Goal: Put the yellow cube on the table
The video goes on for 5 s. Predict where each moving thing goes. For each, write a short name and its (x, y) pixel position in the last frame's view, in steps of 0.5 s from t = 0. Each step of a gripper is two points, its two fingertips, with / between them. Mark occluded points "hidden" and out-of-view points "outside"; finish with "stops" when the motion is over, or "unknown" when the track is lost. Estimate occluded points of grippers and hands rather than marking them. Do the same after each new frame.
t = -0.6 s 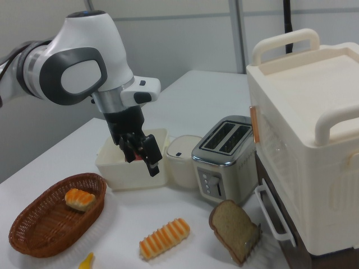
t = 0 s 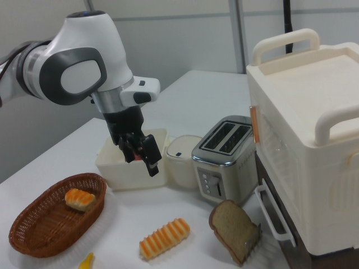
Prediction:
gripper: (154, 174)/(133, 161) (139, 187)/(118, 173) (129, 206)/(110, 188) (136, 226)/(118, 207) (157, 234)/(140, 211) outside/(199, 252) outside outside outside outside outside

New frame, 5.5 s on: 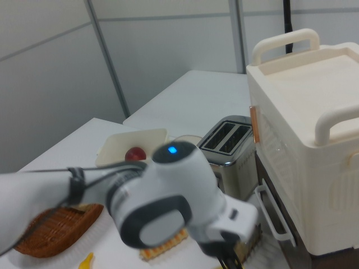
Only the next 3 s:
yellow cube: (231, 268) (206, 253) (181, 237) (183, 243) (189, 252) (196, 262) (196, 263)
gripper: outside (192, 232)/(183, 219) (186, 234)/(177, 222) (189, 237)/(174, 216) (206, 260)/(193, 234) outside (197, 212)/(185, 187)

